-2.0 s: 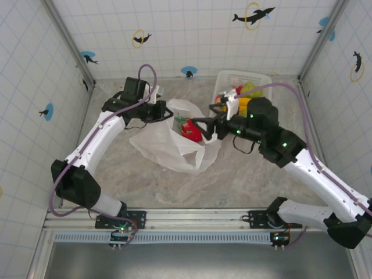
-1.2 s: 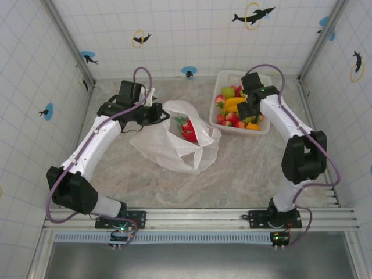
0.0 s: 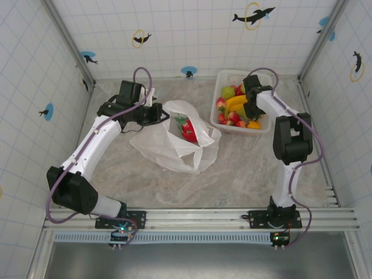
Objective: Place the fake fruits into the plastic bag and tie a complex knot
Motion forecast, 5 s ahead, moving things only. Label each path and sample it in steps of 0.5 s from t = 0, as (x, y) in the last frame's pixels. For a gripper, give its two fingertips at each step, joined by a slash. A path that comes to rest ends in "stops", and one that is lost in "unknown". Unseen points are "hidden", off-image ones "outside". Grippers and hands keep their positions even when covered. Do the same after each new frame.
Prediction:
white plastic bag: (177, 138) (177, 138) (177, 138) (177, 138) (177, 138) (177, 138) (177, 138) (177, 138) (177, 138) (176, 135) (181, 127)
red dragon fruit with green tips: (189, 130) (189, 130) (189, 130) (189, 130) (190, 130) (190, 130) (191, 131) (191, 131) (191, 131) (189, 133) (184, 137)
red fake strawberry: (257, 116) hidden (234, 100) (198, 121) (181, 124) (176, 124) (174, 132) (175, 133) (175, 133) (175, 133) (173, 137)
robot's left gripper: (168, 117)/(169, 117) (168, 117)/(169, 117) (169, 117)/(169, 117) (169, 116)/(169, 116) (169, 117)/(169, 117) (169, 117)/(169, 117) (169, 117)/(169, 117) (169, 117)/(169, 117) (169, 117)/(169, 117) (166, 114)/(170, 113) (133, 89)/(141, 87)
robot's right gripper: (253, 114)/(262, 111) (257, 102)/(266, 100) (232, 104)/(241, 101) (184, 135)/(190, 127) (180, 127)/(187, 121) (170, 125)/(181, 117) (180, 122)/(191, 113) (208, 129)/(222, 117) (203, 140)/(208, 135) (202, 124)/(202, 124) (195, 83)/(195, 83)

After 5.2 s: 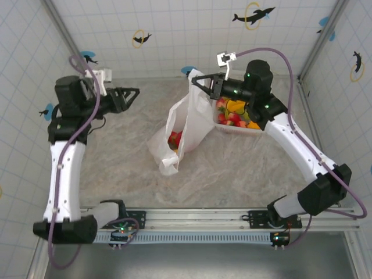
white plastic bag: (184, 124) (186, 117) (188, 116) (189, 115) (189, 110) (210, 118) (201, 120) (198, 119) (198, 120) (201, 118) (197, 120)
red dragon fruit with green tips: (182, 138) (184, 135) (184, 134) (185, 134) (196, 144) (218, 143) (204, 150) (201, 149) (201, 148) (204, 148) (204, 149)
red fake strawberry: (173, 138) (174, 134) (174, 134) (175, 134) (170, 146) (196, 148) (182, 156) (179, 152) (178, 152) (183, 152) (183, 154)
robot's left gripper: (131, 91)/(139, 91) (152, 125)/(161, 133) (172, 135)/(181, 145) (172, 128)/(172, 128) (149, 67)/(149, 67) (165, 90)/(165, 90) (175, 81)/(175, 81) (173, 78)/(173, 78) (173, 78)/(174, 79) (172, 77)/(172, 77) (176, 84)/(176, 84)
robot's right gripper: (194, 80)/(194, 80) (198, 67)/(198, 67) (200, 67)/(200, 67) (203, 66)/(203, 66) (216, 45)/(216, 45) (228, 59)/(228, 59) (241, 66)/(244, 69) (235, 93)/(245, 81) (213, 93)/(218, 87) (230, 69)/(231, 67) (257, 90)/(268, 82)

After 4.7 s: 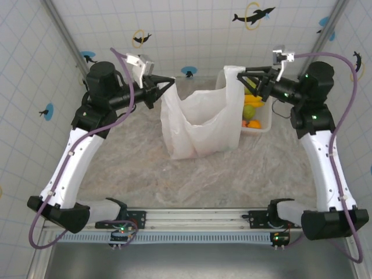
white plastic bag: (202, 117) (195, 122) (195, 124) (195, 123) (195, 123) stops
robot's left gripper: (174, 81)/(174, 81) (178, 86)/(178, 86) (181, 93)/(181, 94) (183, 96)/(183, 96) (170, 82)/(174, 93) (160, 100)/(168, 114) (181, 106)/(184, 114) (186, 114)/(186, 115) (186, 116)/(186, 116) stops
robot's right gripper: (239, 75)/(243, 70) (233, 115)/(239, 99) (186, 120)/(190, 107) (174, 110)/(177, 96) (172, 102)/(173, 102) (175, 98)/(175, 98) (175, 97)/(175, 97) (176, 95)/(176, 94) (200, 86)/(206, 77) (217, 103)/(229, 85) (198, 100)/(209, 82)

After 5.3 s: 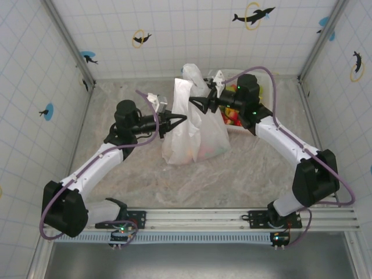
white plastic bag: (195, 121) (198, 120) (197, 132) (196, 133) (199, 127) stops
red dragon fruit with green tips: (203, 150) (205, 145) (203, 163) (203, 164) (208, 151) (213, 154) (211, 156) (209, 156) (208, 157) (207, 158) (209, 154)
red fake strawberry: (183, 156) (183, 149) (178, 163) (178, 163) (188, 154) (193, 156) stops
robot's left gripper: (186, 117)/(186, 118) (174, 112)/(174, 113) (172, 112)/(172, 113) (174, 114)/(174, 114) (171, 114)/(171, 114) (169, 118)/(169, 118) (175, 117)/(176, 117) (175, 116)/(175, 116) (173, 115)/(174, 116) (173, 112)/(175, 115) (175, 110)/(175, 111)
robot's right gripper: (189, 98)/(199, 82) (214, 93)/(214, 93) (231, 100)/(232, 99) (224, 108)/(224, 107) (230, 99)/(230, 99) (245, 103)/(245, 102) (233, 115)/(244, 97) (224, 102)/(231, 91) (231, 91)/(235, 86) (213, 105)/(225, 88) (199, 102)/(211, 86)

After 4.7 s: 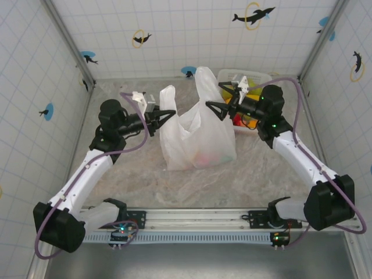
white plastic bag: (199, 128) (202, 127) (205, 126) (208, 128) (211, 133) (209, 137) (207, 136) stops
red dragon fruit with green tips: (207, 158) (211, 152) (214, 147) (217, 145) (219, 148) (218, 151) stops
red fake strawberry: (191, 158) (194, 156) (198, 154) (200, 154) (202, 156) (204, 160) stops
robot's left gripper: (174, 110)/(175, 112) (175, 110)/(175, 111) (175, 116)/(175, 117) (174, 121)/(174, 121) (201, 128)/(201, 129) (209, 134)/(209, 134) (213, 133)/(213, 133) (209, 134)/(209, 134) (206, 130)/(206, 130) (206, 128)/(206, 128) (207, 127)/(207, 127)
robot's right gripper: (207, 102)/(219, 85) (202, 94)/(206, 89) (226, 87)/(226, 86) (243, 96)/(243, 96) (228, 108)/(228, 107) (225, 116)/(225, 115) (227, 123)/(231, 115) (232, 132)/(243, 112) (216, 124)/(224, 103) (209, 122)/(214, 102) (209, 118)/(212, 106)

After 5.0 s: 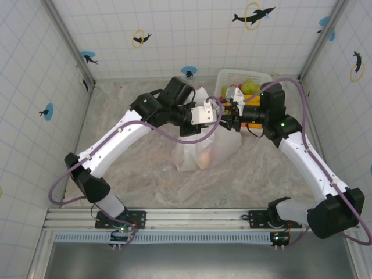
robot's left gripper: (207, 127)/(207, 127) (203, 119)/(204, 125) (196, 110)/(202, 129) (206, 101)/(212, 119) (206, 107)/(211, 120) (201, 106)/(204, 111) (202, 106)/(206, 113) (205, 105)/(212, 118) (199, 100)/(205, 109) (202, 101)/(209, 112) (204, 101)/(210, 112)
robot's right gripper: (209, 118)/(213, 106) (212, 111)/(212, 110) stops

